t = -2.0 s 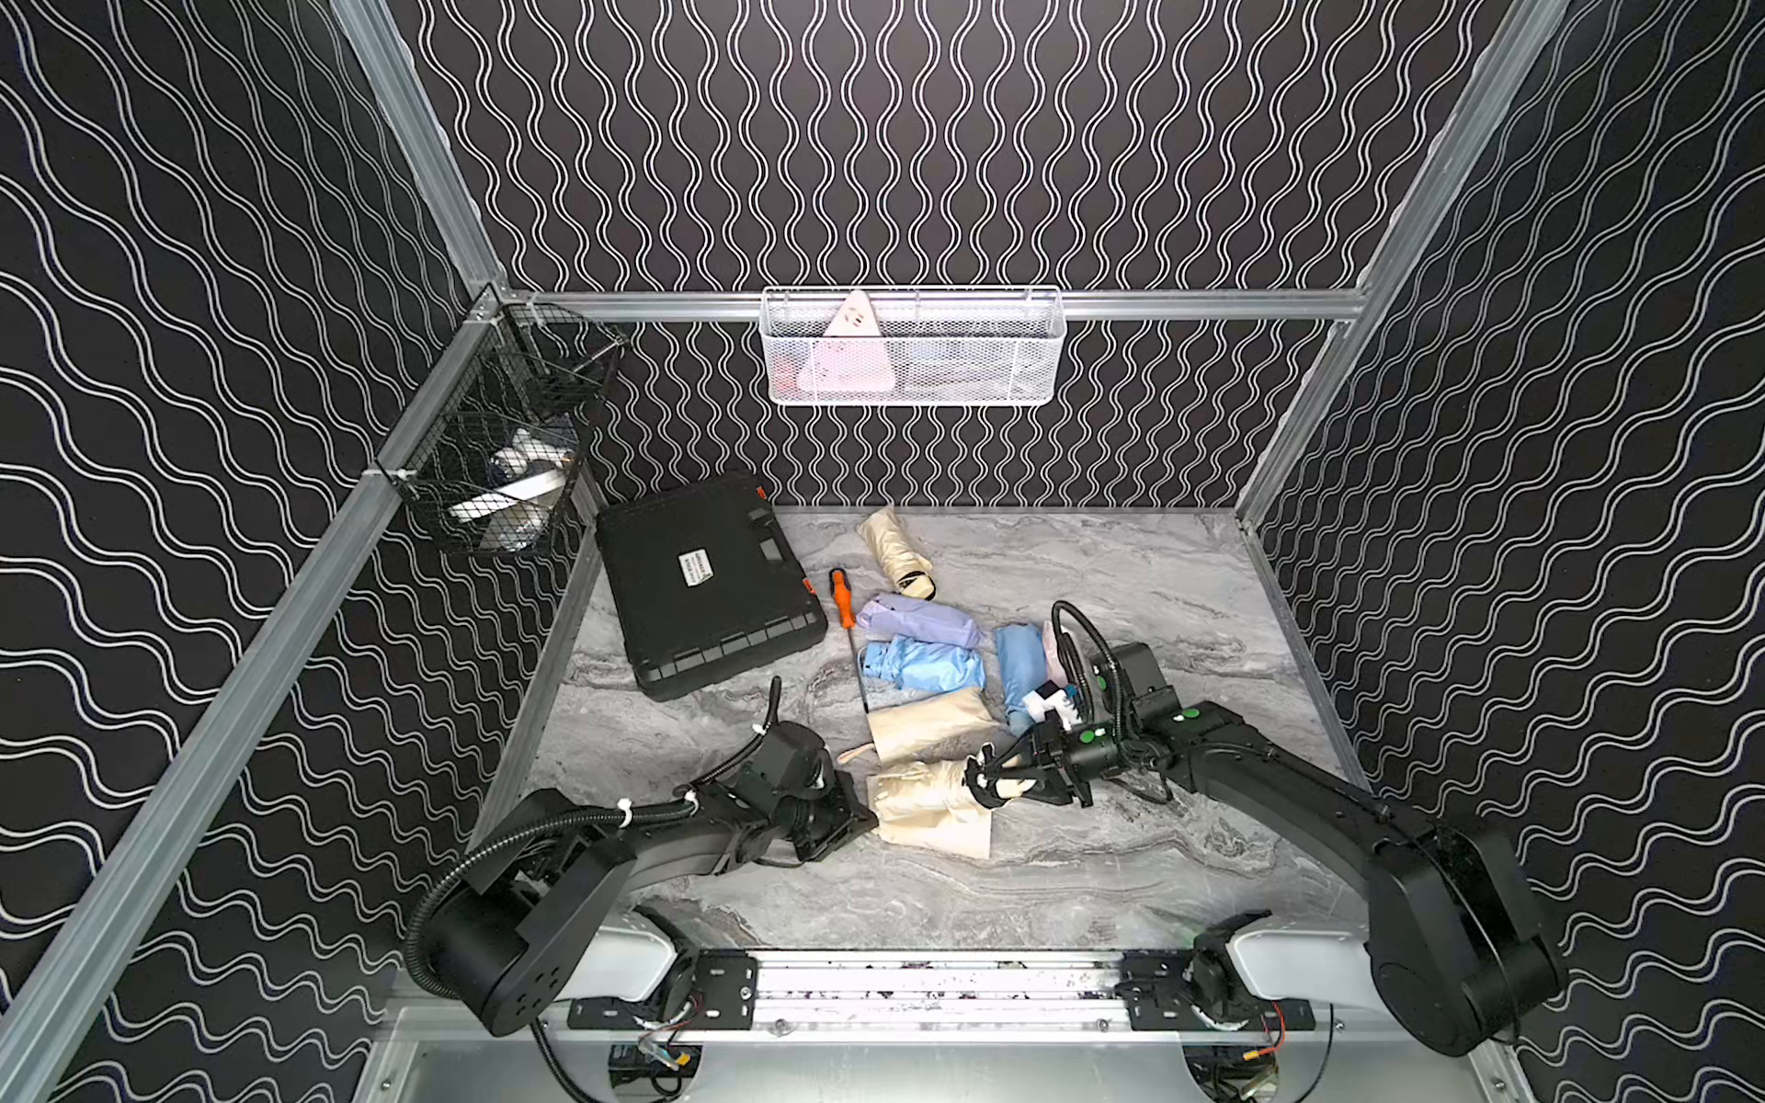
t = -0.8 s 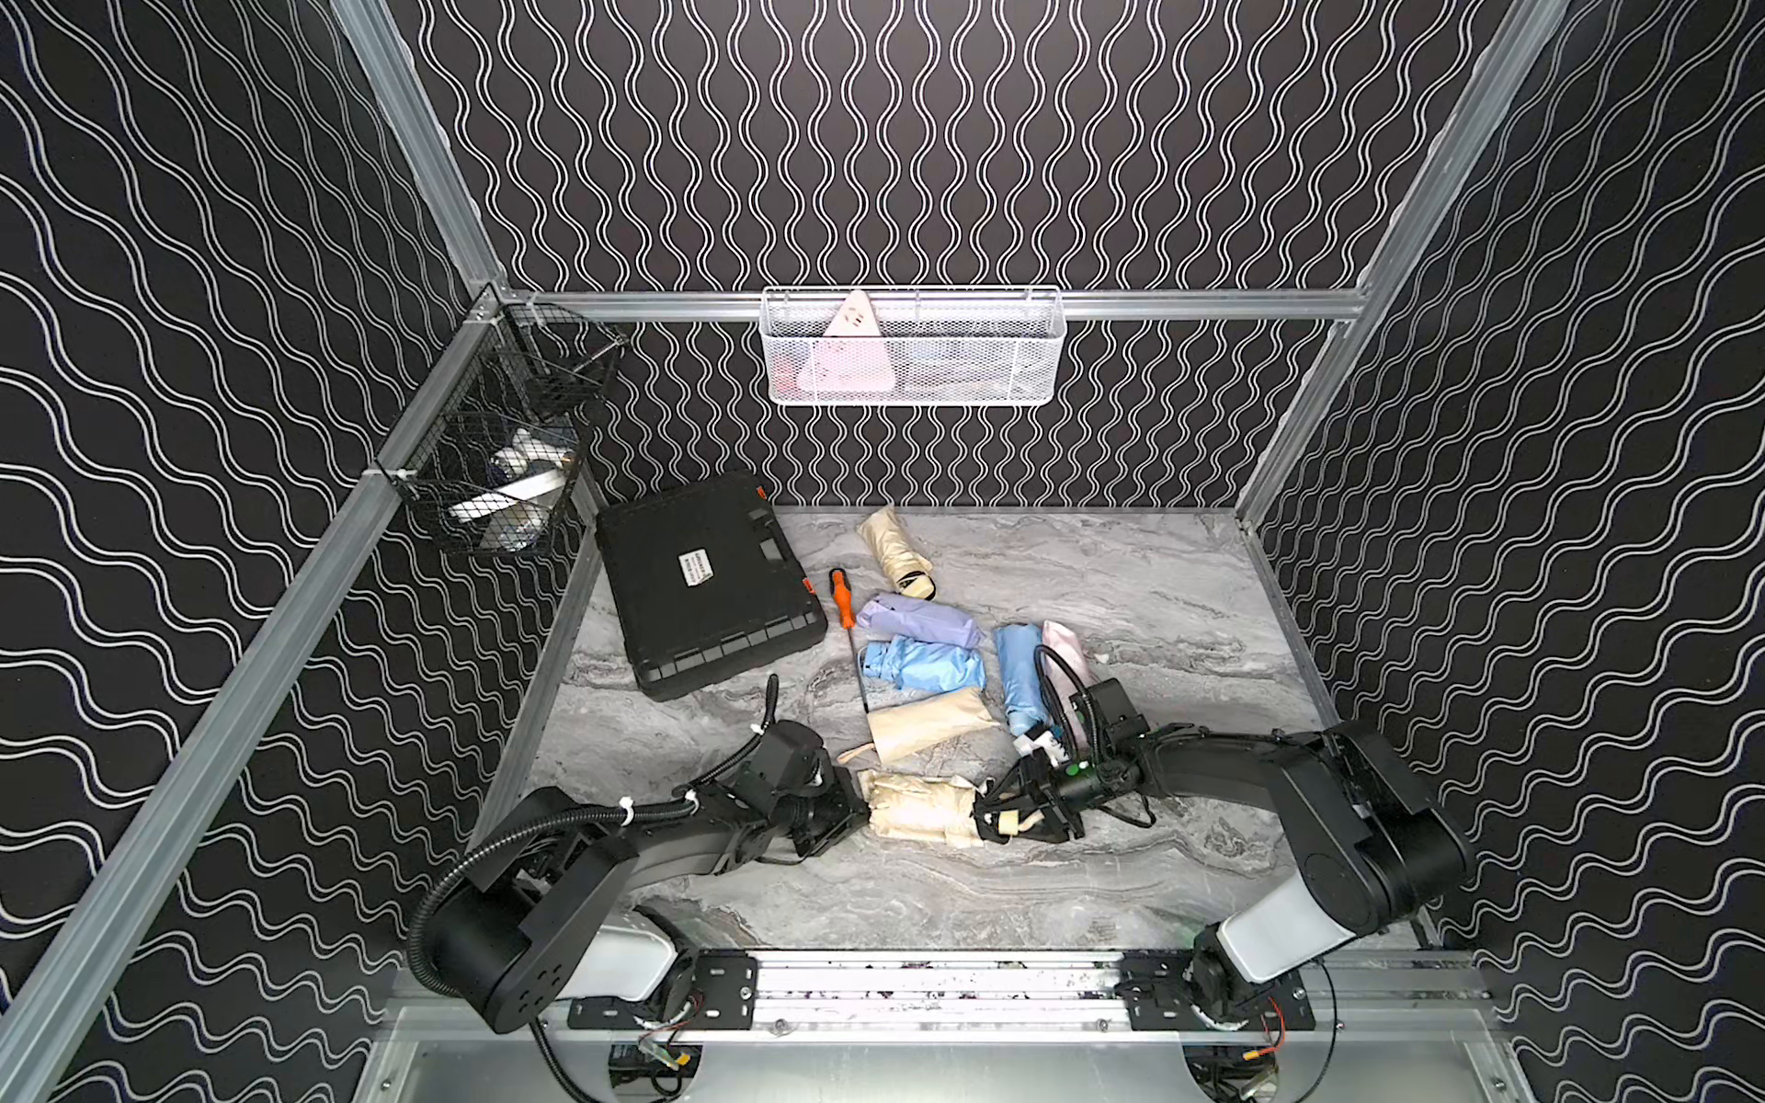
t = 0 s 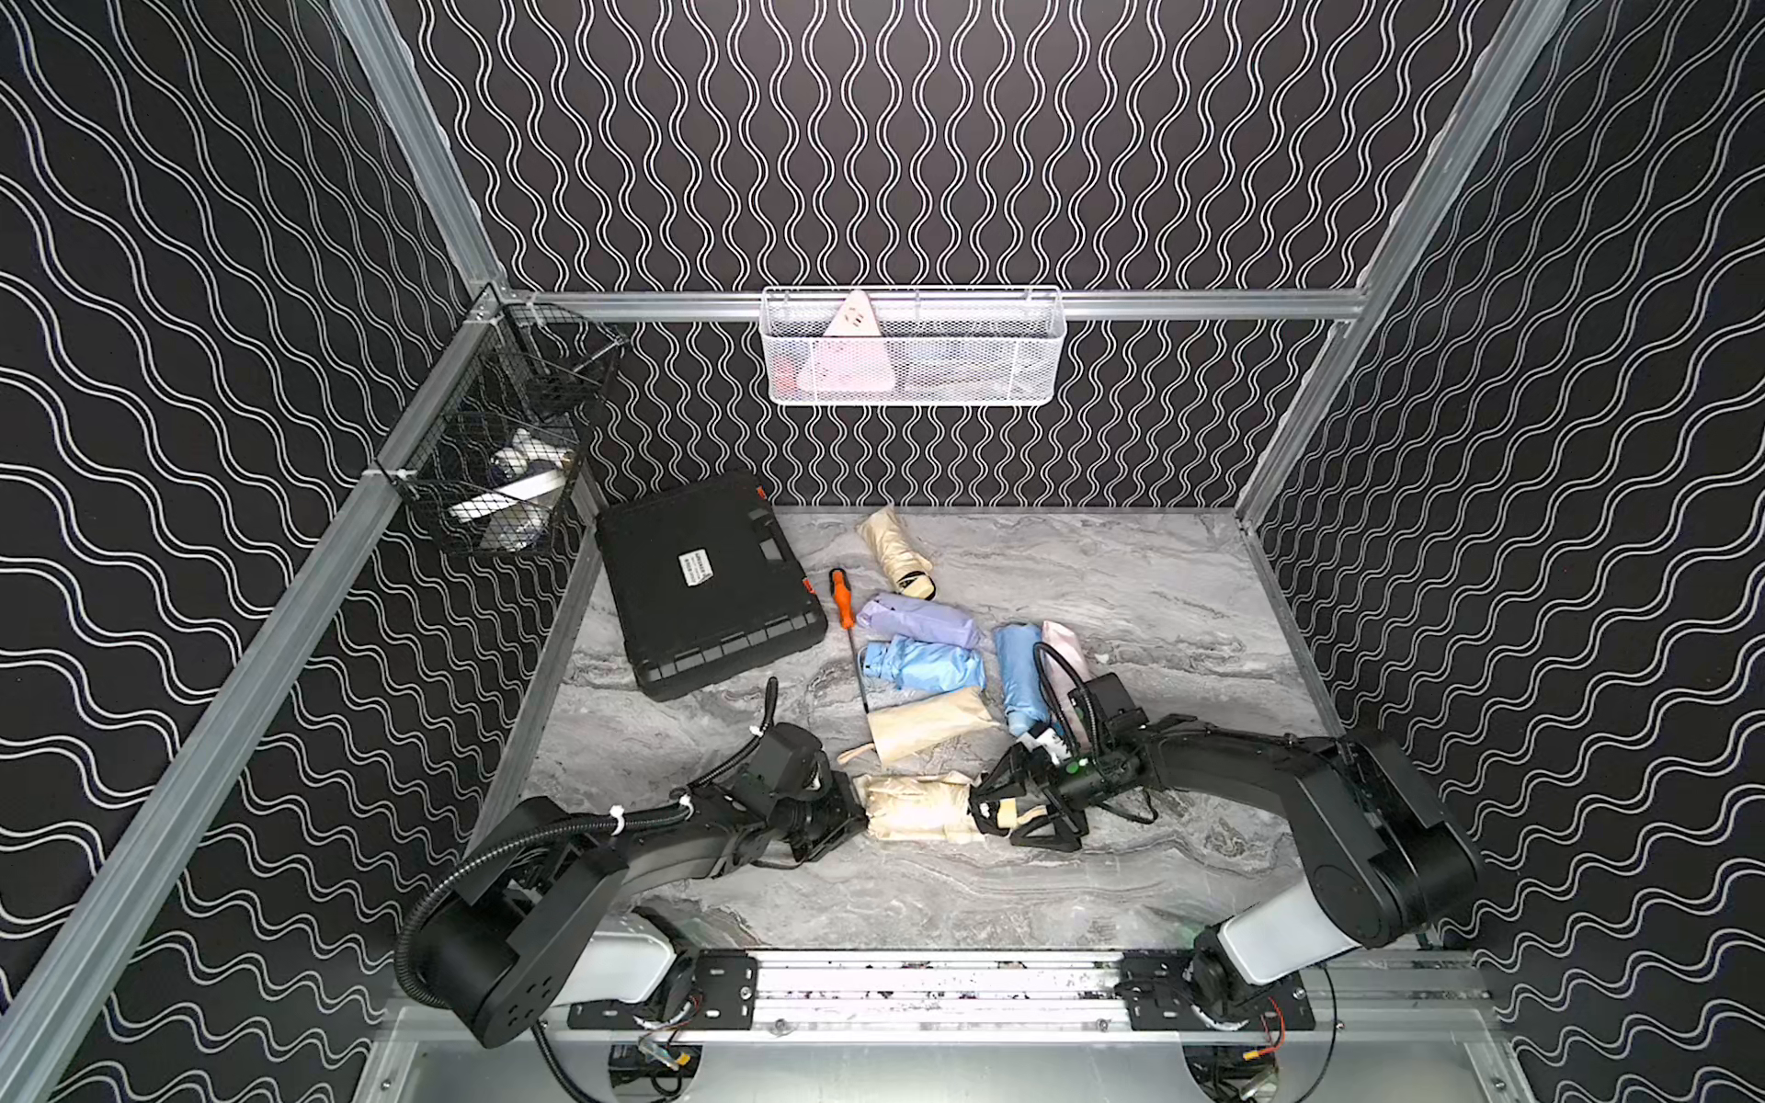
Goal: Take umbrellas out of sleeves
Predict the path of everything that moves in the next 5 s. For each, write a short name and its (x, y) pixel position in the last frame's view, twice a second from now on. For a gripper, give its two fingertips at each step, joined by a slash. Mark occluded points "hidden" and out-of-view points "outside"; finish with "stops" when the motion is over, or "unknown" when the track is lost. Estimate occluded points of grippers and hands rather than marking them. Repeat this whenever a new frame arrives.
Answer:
pink folded umbrella: (1067, 684) (1067, 684) (1067, 684) (1068, 686) (1071, 690) (1078, 693) (1087, 693) (1078, 676) (1026, 670) (938, 706) (922, 720)
pink umbrella sleeve: (1067, 684) (1067, 684) (1067, 684) (1068, 685) (1071, 687) (1078, 690) (1087, 690) (1078, 672) (1025, 663) (936, 698) (920, 712)
robot's left gripper: (869, 823)/(871, 821) (856, 831)/(874, 816) (828, 807)/(879, 782) (837, 762)/(894, 750) (836, 759)/(895, 754) (832, 768)/(890, 763) (834, 773)/(892, 767) (841, 769)/(896, 758) (882, 708)/(915, 679) (893, 690)/(914, 656) (893, 696)/(912, 666)
robot's right gripper: (976, 800)/(1013, 842) (1002, 809)/(1049, 847) (1021, 752)/(1079, 777) (1025, 673)/(1082, 689) (1049, 671)/(1100, 684) (1059, 682)/(1107, 694) (1073, 691)/(1103, 700) (1066, 670)/(1091, 680) (990, 649)/(1007, 662) (908, 703)/(921, 714) (888, 720)/(902, 729)

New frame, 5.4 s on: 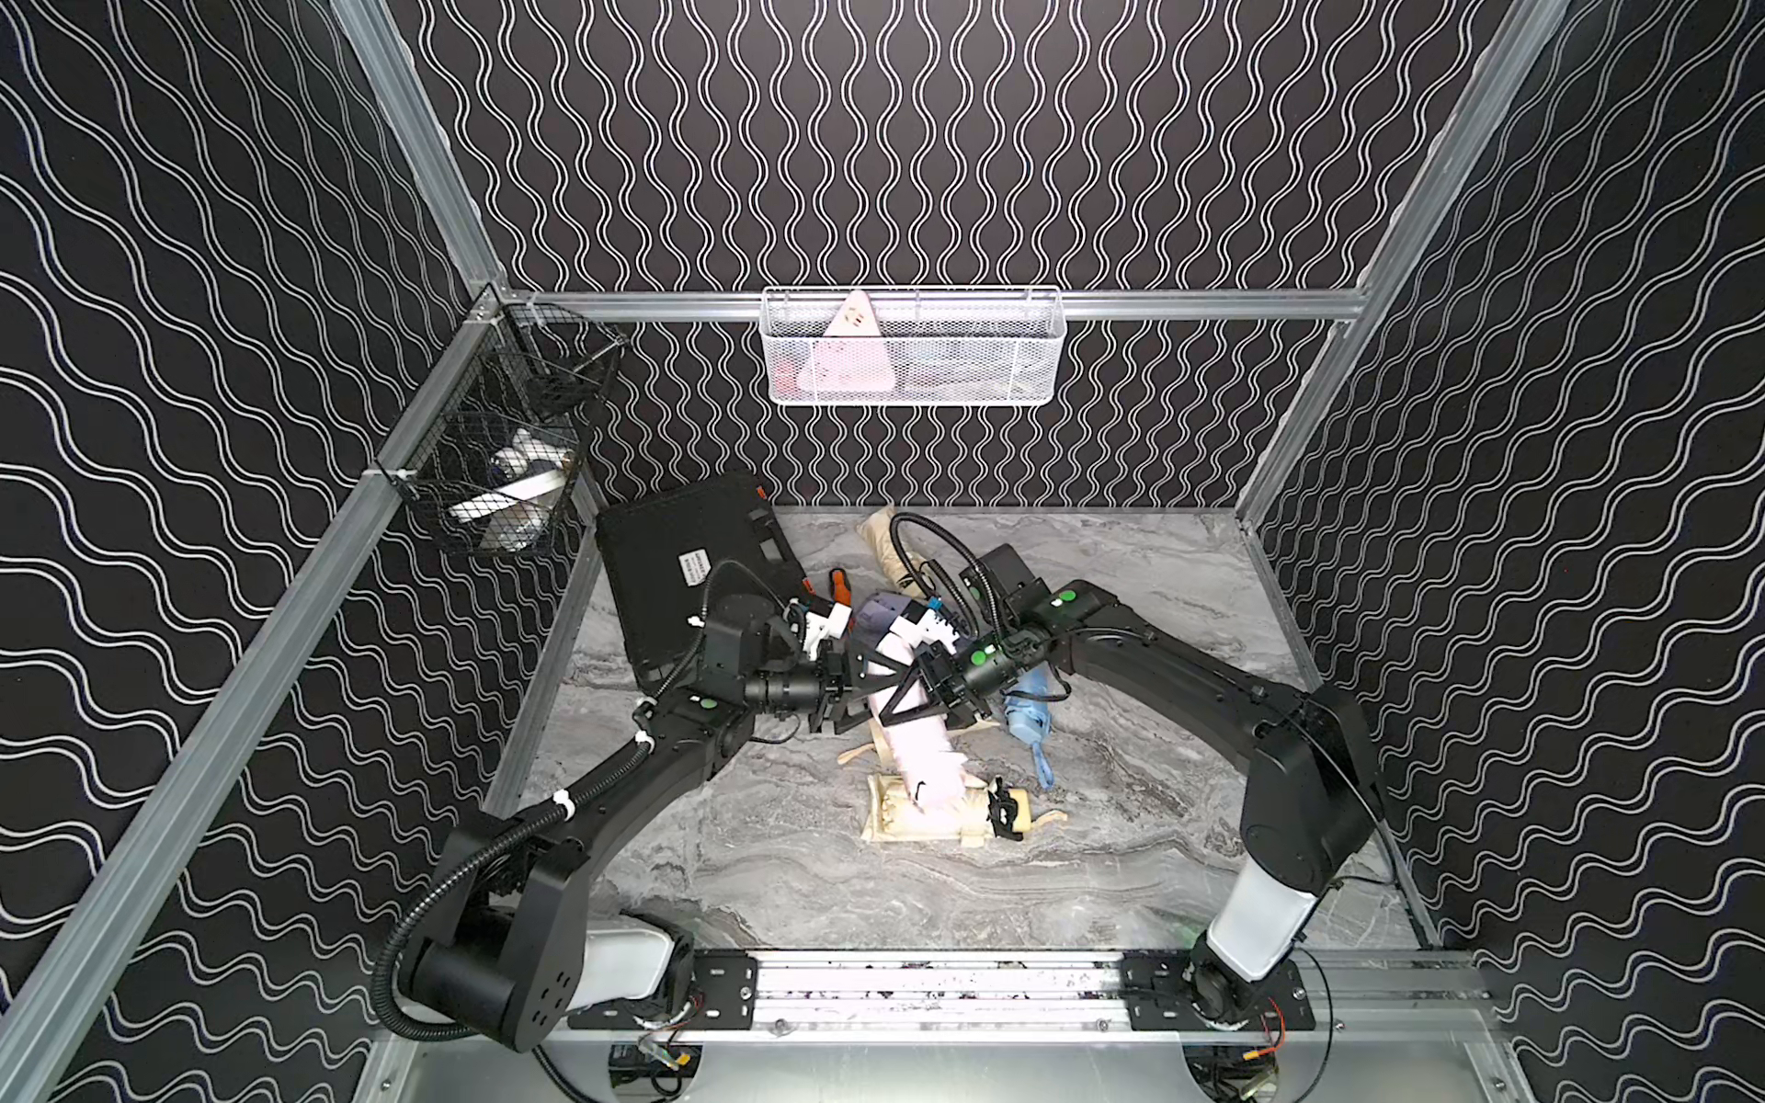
pink folded umbrella: (918, 725) (910, 709) (903, 686) (890, 646) (881, 622) (880, 624) (880, 626) (880, 629) (880, 631) (903, 631) (938, 608)
pink umbrella sleeve: (916, 717) (906, 701) (898, 680) (883, 642) (873, 619) (872, 622) (873, 625) (874, 629) (874, 629) (895, 629) (929, 605)
robot's left gripper: (896, 701)/(910, 674) (901, 691)/(905, 682) (889, 678)/(892, 665) (859, 626)/(856, 611) (851, 614)/(846, 600) (851, 616)/(845, 602) (851, 620)/(846, 606) (854, 621)/(849, 607) (856, 623)/(850, 609) (870, 653)/(858, 614) (854, 654)/(891, 614)
robot's right gripper: (882, 722)/(896, 731) (872, 723)/(890, 734) (917, 668)/(951, 691) (1004, 620)/(1021, 656) (940, 637)/(949, 662) (925, 637)/(933, 658) (918, 632)/(926, 653) (912, 633)/(920, 653) (913, 639)/(920, 653) (938, 637)/(943, 653) (991, 610)/(994, 626)

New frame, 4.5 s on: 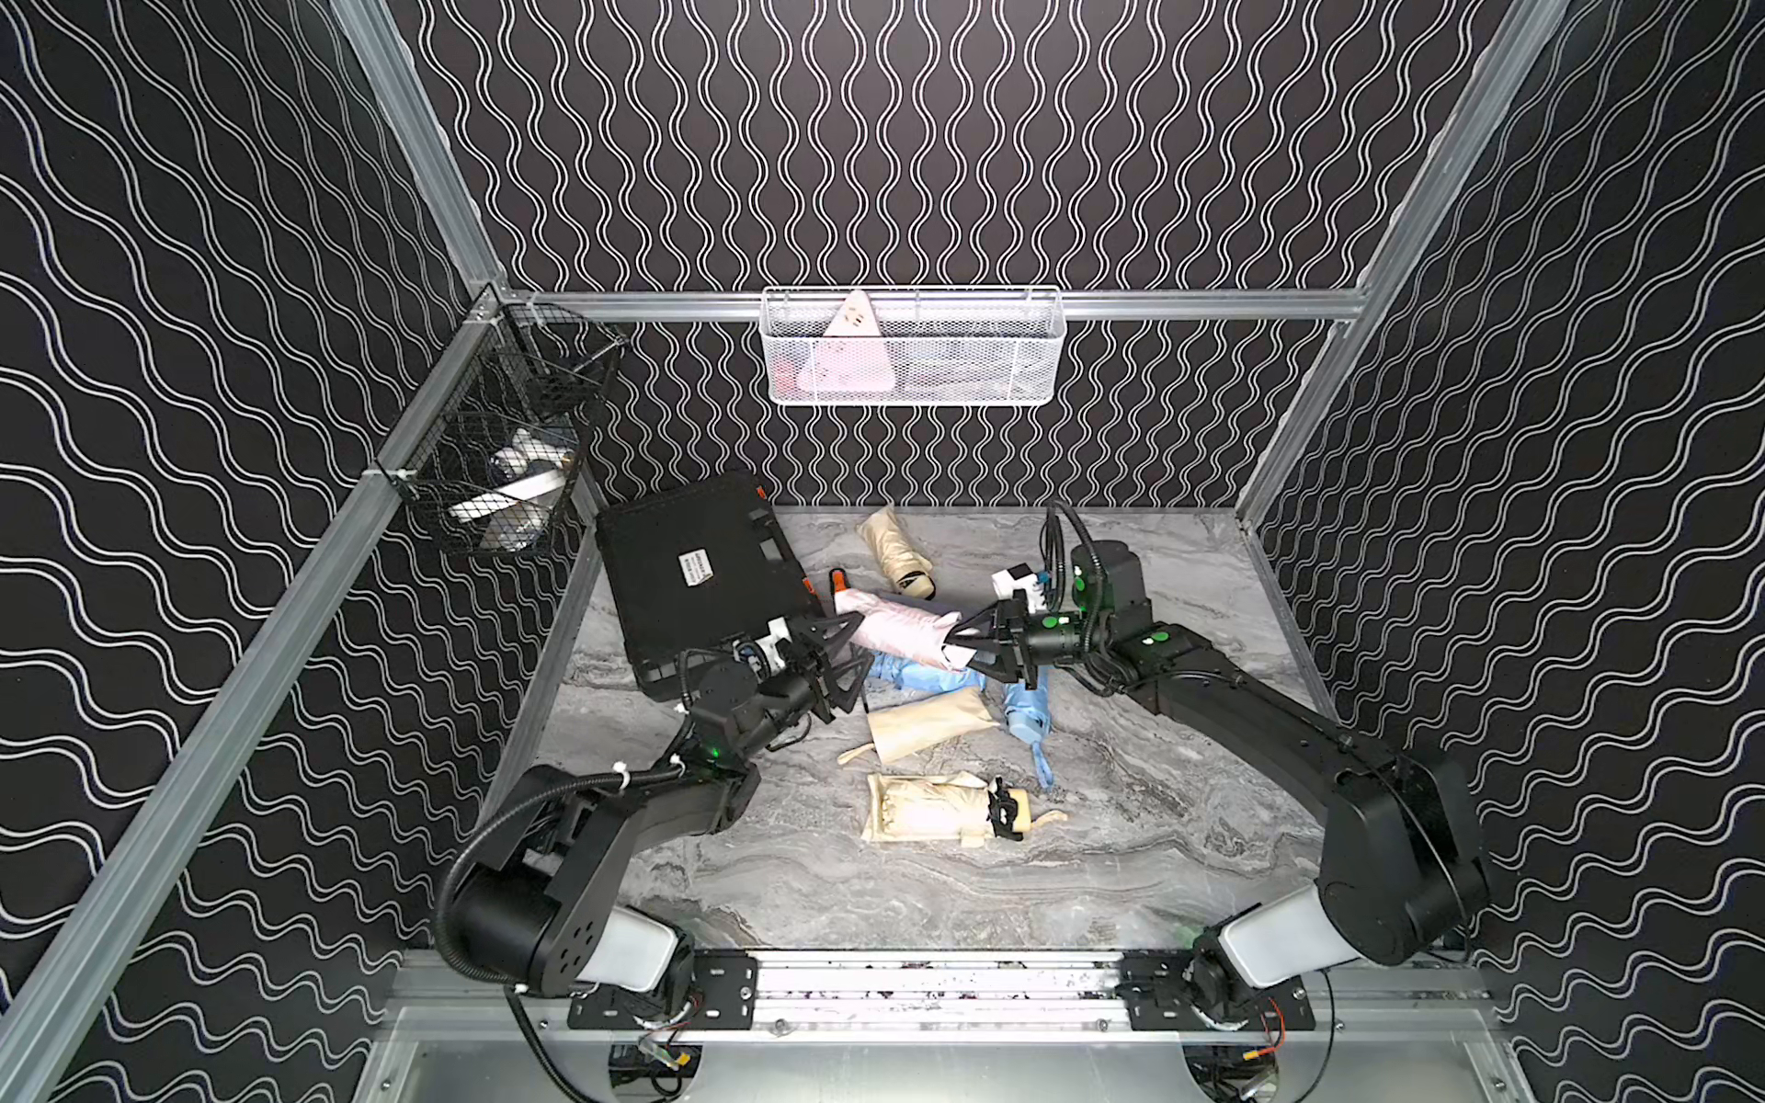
pink folded umbrella: (905, 631) (940, 606) (944, 627) (929, 655) (922, 661) (921, 662) (920, 664) (917, 667) (913, 665) (921, 661) (927, 659)
pink umbrella sleeve: (896, 629) (932, 603) (934, 624) (918, 652) (911, 658) (908, 659) (905, 661) (900, 664) (893, 662) (906, 658) (913, 655)
robot's left gripper: (870, 656)/(859, 615) (851, 653)/(892, 616) (840, 668)/(894, 651) (853, 671)/(896, 650) (844, 665)/(881, 647) (852, 663)/(871, 652) (852, 659)/(854, 658) (832, 662)/(834, 660) (838, 657)/(840, 656) (860, 649)/(862, 648) (864, 644)/(866, 643)
robot's right gripper: (941, 636)/(946, 651) (993, 610)/(996, 626) (982, 640)/(989, 652) (959, 662)/(967, 673) stops

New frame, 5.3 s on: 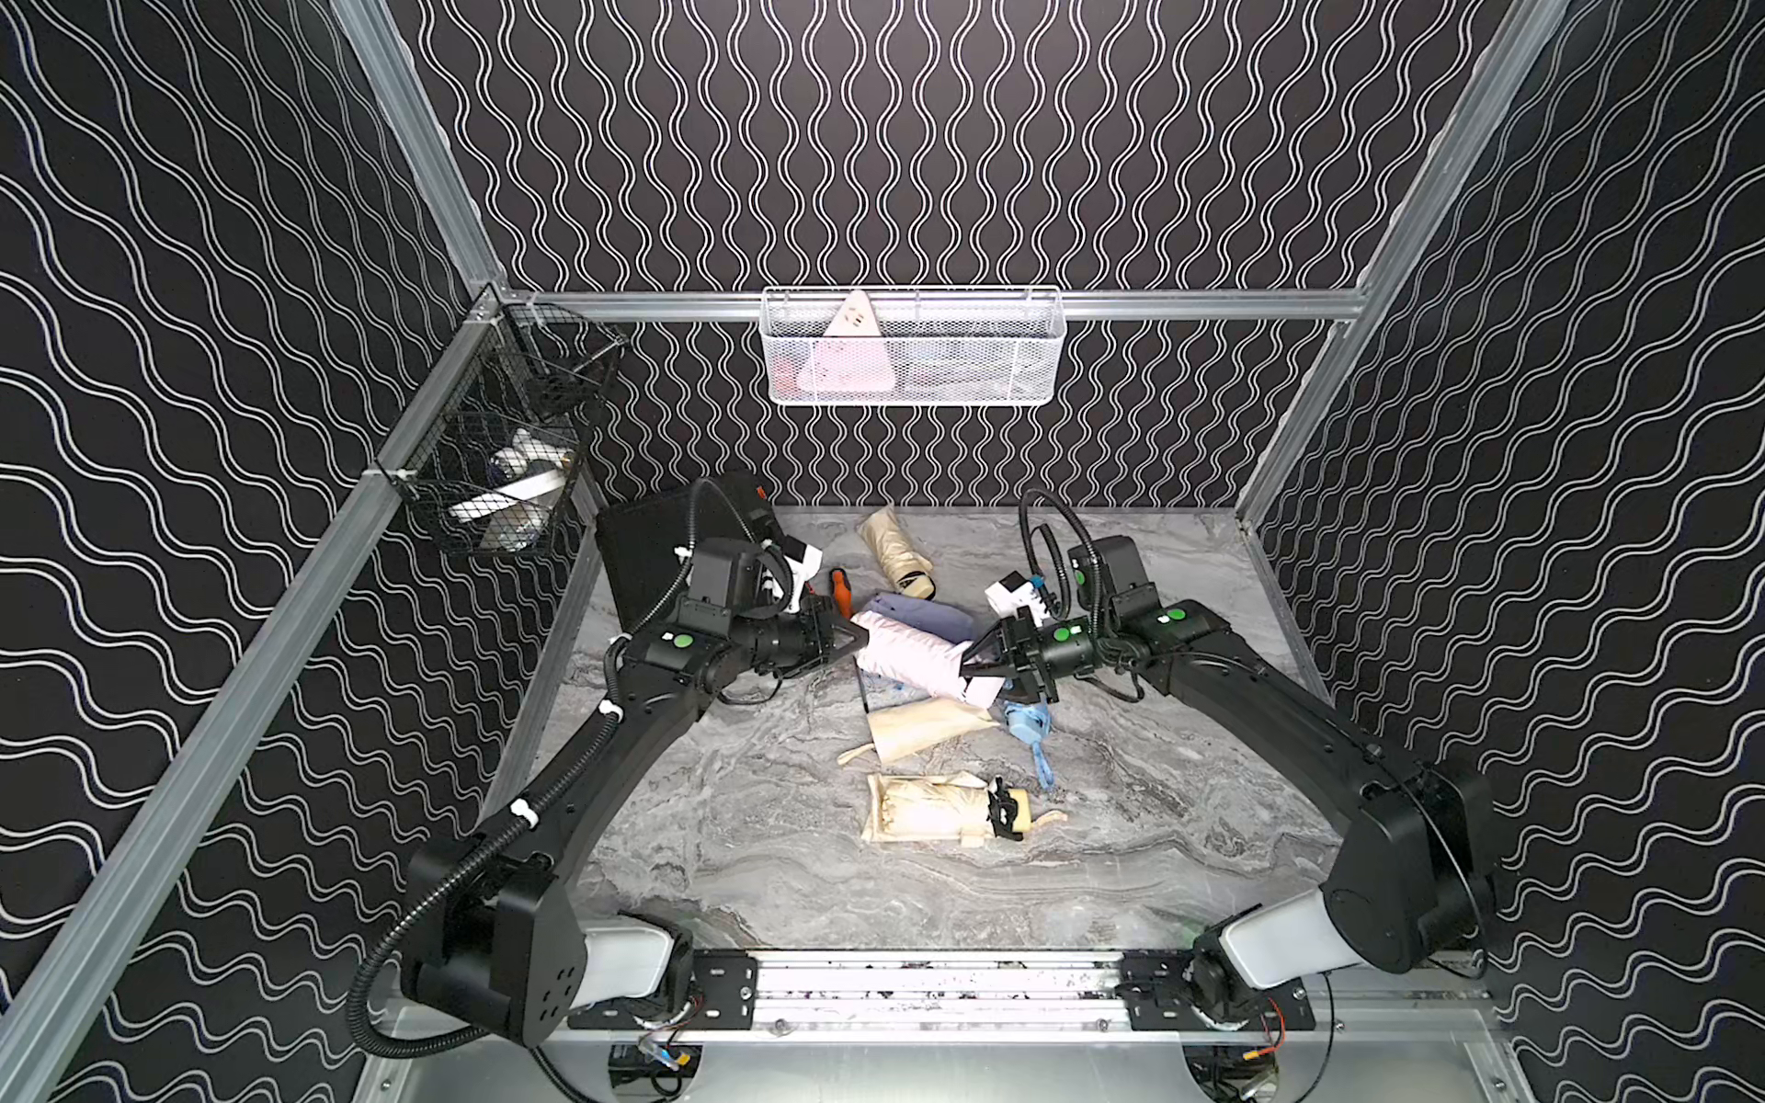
robot's left gripper: (870, 638)/(872, 637) (852, 649)/(882, 635) (853, 645)/(885, 629) (862, 636)/(879, 628) (858, 633)/(860, 632) (833, 639)/(842, 635) (858, 631)/(861, 629) stops

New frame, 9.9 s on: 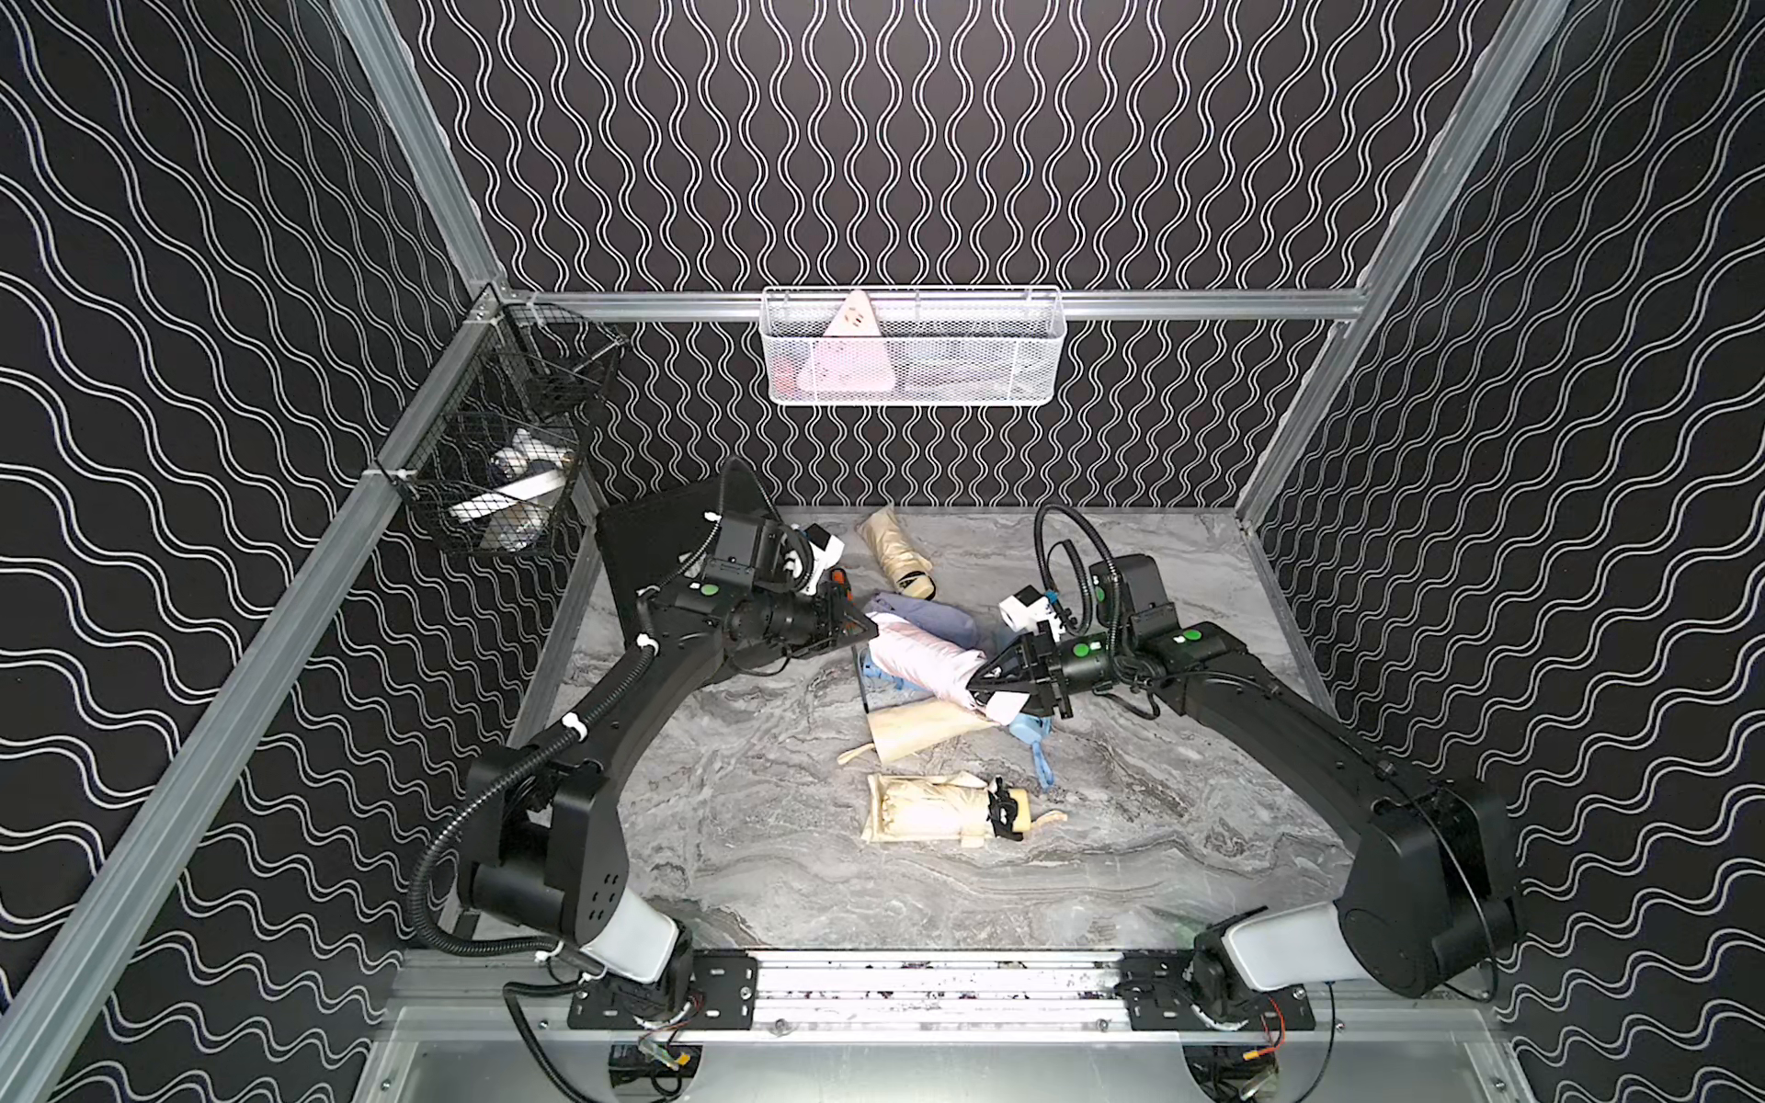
pink folded umbrella: (943, 667) (907, 687) (894, 692) (943, 722) (888, 703) (841, 662) (841, 662) (846, 671) (852, 681) stops
pink umbrella sleeve: (927, 659) (880, 678) (838, 689) (772, 720) stops
robot's left gripper: (875, 631)/(878, 630) (807, 663)/(810, 663) (754, 675)/(757, 676) (722, 700)/(725, 700) (678, 689)/(738, 685) (705, 710)/(762, 701) (725, 690)/(782, 683) (734, 690)/(792, 689) (733, 703)/(787, 702) (711, 693)/(779, 688) (668, 671)/(745, 661)
robot's right gripper: (967, 684)/(972, 696) (972, 690)/(979, 702) (1001, 684)/(1012, 693) (1040, 691)/(1052, 700) (999, 663)/(1008, 674) (973, 638)/(978, 649) (916, 642)/(921, 653) (887, 651)/(893, 663) (886, 665)/(892, 677) (906, 674)/(909, 688) (891, 666)/(894, 680)

